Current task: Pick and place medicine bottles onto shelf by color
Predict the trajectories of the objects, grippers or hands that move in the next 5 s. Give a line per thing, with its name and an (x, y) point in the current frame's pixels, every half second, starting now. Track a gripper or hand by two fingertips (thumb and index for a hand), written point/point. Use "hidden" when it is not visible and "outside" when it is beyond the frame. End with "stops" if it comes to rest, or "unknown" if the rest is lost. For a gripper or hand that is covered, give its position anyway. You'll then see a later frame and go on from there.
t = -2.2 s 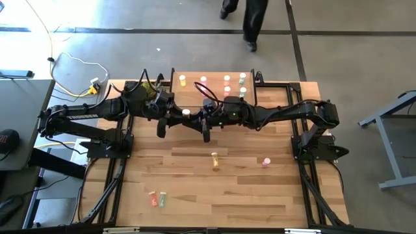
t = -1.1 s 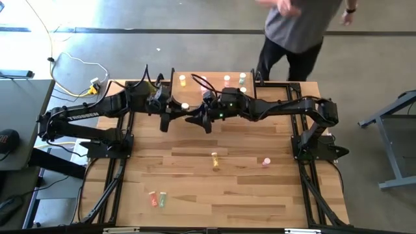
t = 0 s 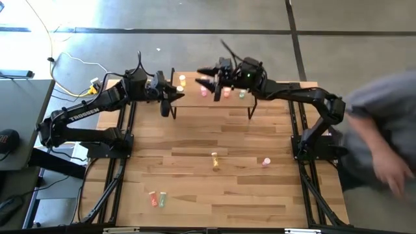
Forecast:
orange bottle with white cap: (180, 92) (181, 91) (183, 90) (184, 89) (185, 89) (185, 89) (185, 89) (185, 89) (184, 87) stops
hand on the left: (412, 176)/(402, 196) outside outside outside outside outside outside (1, 221)/(10, 206) (0, 217)/(6, 202) (0, 211)/(2, 198) (0, 210)/(4, 196)
robot's left gripper: (184, 91)/(185, 94) (183, 88)/(184, 91) (186, 90)/(187, 93) (187, 89)/(188, 92) (188, 88)/(189, 91) (188, 88)/(189, 91) (188, 88)/(189, 92) (188, 86)/(190, 94) (186, 87)/(188, 96) (178, 83)/(182, 92) (168, 84)/(171, 93)
robot's right gripper: (196, 80)/(197, 72) (195, 67)/(198, 57) (186, 87)/(187, 78) (182, 89)/(184, 81) (182, 90)/(183, 83) (182, 90)/(182, 86) (182, 90)/(182, 86) (182, 90)/(183, 86) (182, 89)/(183, 85) (182, 87)/(183, 83) (181, 78)/(183, 74)

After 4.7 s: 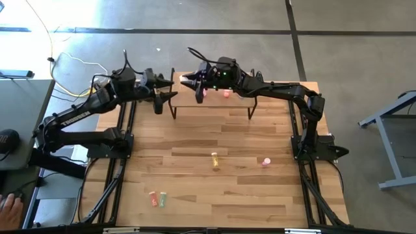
orange bottle with white cap: (184, 83) (183, 88) (181, 90) stops
hand on the left: (0, 209)/(1, 196) (0, 210)/(6, 196) (0, 211)/(8, 195) (0, 211)/(8, 195) (0, 211)/(8, 195) (0, 211)/(7, 196) (2, 224)/(12, 209) (3, 229)/(14, 215) (5, 228)/(10, 215) (7, 229)/(6, 219) (4, 229)/(15, 224)
robot's left gripper: (175, 83)/(178, 92) (166, 83)/(169, 92) (165, 83)/(169, 92) (165, 83)/(169, 92) (165, 83)/(169, 92) (165, 83)/(169, 92) (165, 83)/(169, 92) (165, 84)/(169, 93) (165, 84)/(169, 93) (164, 88)/(168, 97) (160, 99)/(164, 106)
robot's right gripper: (181, 82)/(183, 78) (180, 85)/(181, 81) (179, 91)/(180, 87) (177, 88)/(178, 83) (177, 89)/(179, 85) (179, 90)/(181, 87) (179, 91)/(181, 87) (179, 92)/(181, 86) (178, 89)/(181, 82) (179, 87)/(182, 80) (186, 91)/(190, 85)

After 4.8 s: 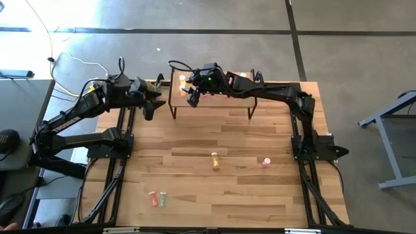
robot's left gripper: (162, 95)/(166, 102) (162, 105)/(166, 113) (163, 122)/(167, 130) (166, 139)/(168, 149) (164, 159)/(167, 168) (158, 174)/(164, 182) (150, 185)/(158, 190) (143, 192)/(152, 195) (146, 198)/(155, 201) (147, 200)/(156, 203) (146, 201)/(152, 203)
robot's right gripper: (183, 88)/(186, 82) (190, 99)/(194, 93) (198, 124)/(202, 118) (213, 146)/(218, 140) (220, 157)/(226, 151) (216, 149)/(222, 143) (218, 146)/(222, 140) (218, 143)/(222, 136) stops

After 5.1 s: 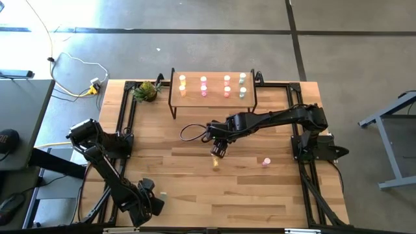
red bottle with white cap: hidden (155, 198) (161, 180) (170, 164) (181, 154) (191, 144) (198, 126) (201, 109) (206, 102) stops
robot's left gripper: (147, 201)/(152, 203) (151, 200)/(154, 202) (159, 183)/(162, 186) (169, 164)/(171, 168) (180, 157)/(181, 161) (195, 147)/(195, 152) (201, 128)/(201, 133) (203, 107)/(204, 112) (209, 103)/(210, 107) stops
robot's right gripper: (217, 143)/(221, 136) (214, 148)/(217, 141) (202, 149)/(205, 142) (193, 151)/(195, 145) (191, 142)/(193, 135) (201, 125)/(203, 117) (203, 105)/(206, 97) (206, 102)/(206, 91) (203, 105)/(203, 96) (204, 100)/(205, 94) (204, 99)/(205, 95)

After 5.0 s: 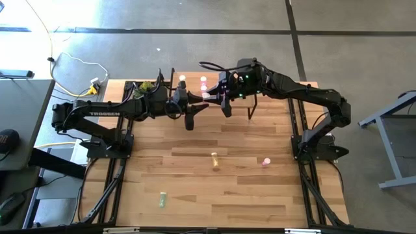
red bottle with white cap: (206, 99) (210, 93) (235, 67) (234, 80) (233, 93) (228, 98) stops
robot's left gripper: (208, 100)/(209, 105) (206, 94)/(209, 104) (204, 89)/(209, 100) (201, 83)/(207, 93) stops
robot's right gripper: (204, 99)/(205, 95) (208, 93)/(209, 89) (233, 67)/(235, 63) (245, 76)/(248, 72) (232, 93)/(234, 89) (225, 99)/(227, 95) (224, 101)/(225, 97) (225, 100)/(226, 96) (224, 102)/(227, 96) (226, 99)/(229, 92) (238, 114)/(240, 108)

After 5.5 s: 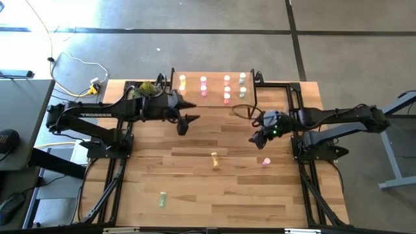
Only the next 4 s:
green bottle with white cap: (162, 200) (162, 200) (162, 200) (162, 200) hidden hidden hidden (166, 198) (188, 190)
robot's left gripper: (197, 107)/(200, 116) (184, 140)/(187, 149) (166, 163)/(172, 170) (157, 184)/(165, 188) (158, 197)/(167, 201) (155, 200)/(164, 205) (155, 201)/(159, 203) (162, 202)/(165, 205) (187, 195)/(190, 197)
robot's right gripper: (249, 140)/(252, 137) (259, 155)/(264, 153) (257, 147)/(263, 145) (255, 147)/(260, 144) (255, 144)/(260, 141) (255, 143)/(260, 140) (254, 144)/(259, 140) (252, 146)/(256, 142) (242, 147)/(243, 142)

